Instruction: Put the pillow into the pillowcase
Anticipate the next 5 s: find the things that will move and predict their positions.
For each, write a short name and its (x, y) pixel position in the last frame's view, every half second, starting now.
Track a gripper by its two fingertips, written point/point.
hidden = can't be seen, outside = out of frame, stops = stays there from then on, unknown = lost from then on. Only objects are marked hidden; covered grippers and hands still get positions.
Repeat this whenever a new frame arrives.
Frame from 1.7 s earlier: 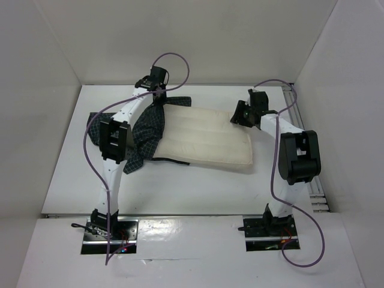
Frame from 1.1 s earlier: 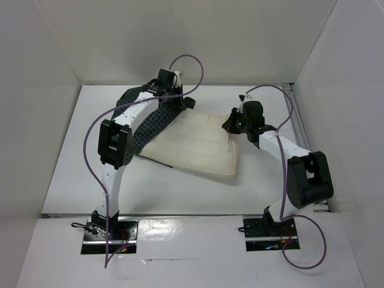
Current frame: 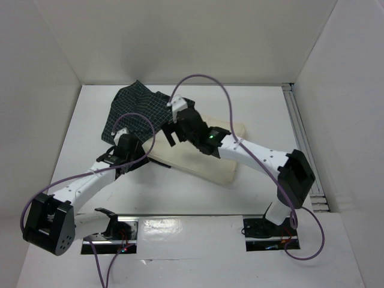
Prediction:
cream pillow: (193, 144) (193, 144) (193, 144) (193, 145) (193, 145) (196, 137) (195, 123) (190, 112) (186, 123) (185, 139) (185, 142)
dark checked pillowcase: (140, 116) (140, 116) (139, 115) (140, 114) (140, 114) (140, 113) (136, 125) (124, 144) (117, 144) (115, 147) (115, 148)
robot's left gripper: (135, 164)/(146, 158) (128, 156)/(137, 150) (133, 153)/(133, 153) (129, 152)/(133, 150) (130, 150)/(132, 148) (136, 146)/(136, 146) (158, 138)/(158, 138) (169, 133)/(169, 133) (168, 126)/(176, 124) (140, 130)/(153, 126) (129, 138)/(142, 136)
robot's right gripper: (169, 133)/(187, 122) (169, 155)/(181, 140) (172, 151)/(172, 151) (173, 149)/(173, 149) (173, 148)/(173, 148) (173, 147)/(173, 147) (181, 122)/(181, 122) (180, 122)/(180, 122) (175, 138)/(175, 138) (171, 150)/(171, 150) (165, 151)/(175, 149)

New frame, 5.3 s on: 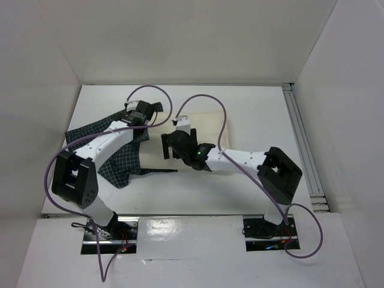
cream pillow: (185, 142) (185, 142) (188, 138) (196, 130) (191, 137) (187, 136) (184, 135) (186, 128) (197, 113) (208, 114) (201, 135)
dark checked pillowcase: (115, 148) (116, 147) (122, 139) (139, 127) (134, 122) (126, 120) (124, 120) (123, 121) (135, 115) (149, 108) (126, 135)
robot's left gripper: (131, 141)/(140, 139) (139, 137)/(139, 137) (158, 132)/(158, 132) (182, 119)/(182, 119) (161, 127)/(166, 126) (135, 172)/(145, 162) (142, 158)/(144, 155) (152, 151)/(152, 151) (183, 117)/(183, 117) (187, 111)/(187, 111) (172, 167)/(172, 167)
robot's right gripper: (167, 148)/(186, 144) (226, 128)/(244, 133) (215, 136)/(215, 136) (223, 116)/(223, 116) (220, 139)/(220, 139) (215, 138)/(215, 138) (215, 138)/(215, 138) (211, 133)/(211, 133) (225, 98)/(225, 98) (237, 108)/(237, 108) (231, 139)/(231, 139)

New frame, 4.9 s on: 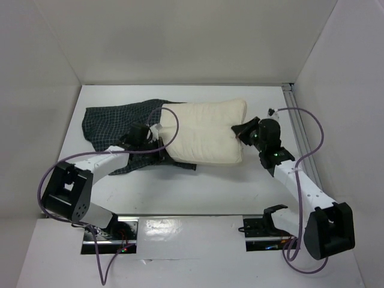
cream pillow: (203, 133) (196, 142) (189, 142) (188, 142) (187, 142) (192, 135) (200, 124) (193, 146) (194, 146) (194, 146) (193, 136)
dark checked pillowcase: (126, 134) (124, 139) (117, 139) (116, 139) (116, 139) (133, 133) (161, 122) (148, 119) (147, 121) (146, 120) (148, 113)
robot's left gripper: (174, 162)/(174, 162) (171, 141)/(172, 141) (149, 109)/(161, 106) (145, 104)/(156, 102) (147, 109)/(147, 109) (177, 109)/(177, 109) (187, 104)/(187, 104) (188, 108)/(202, 109) (139, 163)/(151, 157) (146, 168)/(153, 162) (153, 166)/(160, 160)
robot's right gripper: (233, 127)/(233, 127) (231, 143)/(231, 143) (222, 142)/(222, 142) (221, 143)/(221, 143) (221, 143)/(221, 143) (210, 136)/(210, 136) (224, 121)/(224, 121) (221, 146)/(239, 149) (183, 153)/(202, 143) (188, 160)/(191, 157) (186, 138)/(186, 138)

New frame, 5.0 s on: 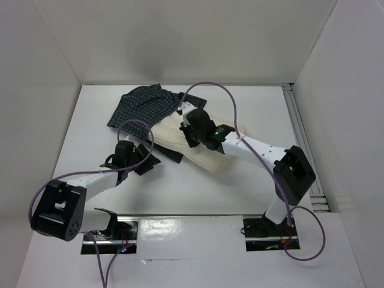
cream pillow: (193, 136) (192, 137) (190, 137) (185, 95) (182, 129) (179, 128) (178, 132) (178, 141) (179, 148) (178, 148) (179, 136)
dark checked pillowcase: (148, 113) (148, 114) (148, 115) (134, 102) (120, 139) (118, 146) (117, 149) (115, 149) (113, 149) (114, 148) (130, 133)
robot's left gripper: (152, 166)/(159, 160) (156, 157)/(165, 150) (162, 150)/(162, 150) (172, 99)/(172, 99) (183, 157)/(183, 157) (189, 147)/(191, 145) (169, 116)/(170, 116) (142, 124)/(154, 122) (142, 110)/(152, 109) (145, 112)/(145, 112) (160, 103)/(160, 103)
robot's right gripper: (187, 139)/(187, 139) (185, 138)/(185, 138) (184, 137)/(184, 137) (184, 85)/(184, 85) (185, 145)/(185, 145) (185, 127)/(185, 127) (184, 142)/(184, 142) (172, 158)/(191, 153) (214, 139)/(232, 145) (204, 153)/(217, 158) (204, 143)/(204, 143)

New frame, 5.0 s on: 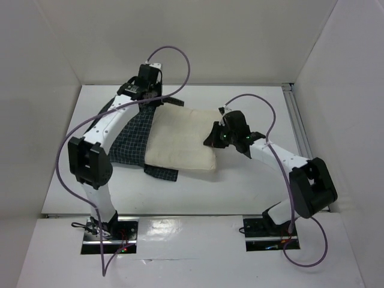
cream pillow: (179, 136) (184, 140) (187, 143) (184, 144) (182, 140) (184, 121) (188, 114) (198, 117) (210, 114) (200, 149) (200, 149)
dark checked pillowcase: (130, 133) (133, 129) (136, 125) (135, 124) (131, 122) (127, 119) (124, 125) (135, 119) (157, 109) (140, 142) (139, 142)
robot's left gripper: (160, 103)/(160, 103) (186, 116)/(186, 116) (172, 123)/(181, 123) (140, 180)/(153, 172) (156, 168)/(156, 168) (165, 138)/(165, 138) (182, 123)/(182, 123) (198, 105)/(198, 105) (197, 150)/(203, 148) (180, 104)/(187, 105) (172, 115)/(182, 114)
robot's right gripper: (204, 143)/(204, 143) (203, 151)/(203, 151) (212, 154)/(212, 154) (210, 153)/(210, 153) (205, 151)/(205, 151) (201, 131)/(201, 131) (206, 101)/(206, 101) (224, 84)/(224, 84) (229, 138)/(229, 138) (228, 160)/(228, 160) (227, 161)/(227, 161)

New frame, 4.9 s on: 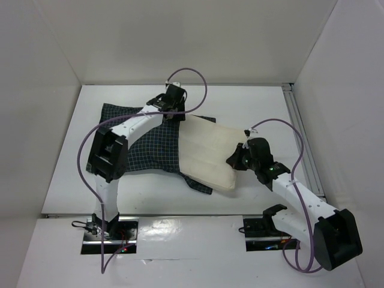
cream pillow: (200, 149) (199, 149) (199, 150) (200, 150) (200, 151) (201, 151) (194, 148) (188, 149) (182, 149) (187, 155) (188, 158)
dark checked pillowcase: (139, 142) (138, 142) (138, 142) (138, 142) (138, 142) (142, 140) (139, 140) (148, 128) (158, 116) (165, 126) (169, 128)
robot's left gripper: (172, 117)/(182, 117) (176, 101)/(187, 100) (175, 108)/(181, 108) (174, 110)/(182, 111) (177, 112)/(177, 112) (184, 108)/(184, 108) (185, 113)/(185, 113) (198, 106)/(198, 106) (207, 118)/(207, 118) (210, 131)/(210, 131) (213, 129)/(214, 129)
robot's right gripper: (227, 161)/(227, 161) (227, 161)/(227, 161) (227, 161)/(227, 161) (220, 159)/(238, 161) (222, 151)/(238, 156) (233, 142)/(248, 152) (222, 136)/(222, 136) (216, 124)/(216, 124) (207, 148)/(207, 148) (213, 145)/(213, 145) (213, 149)/(213, 149)

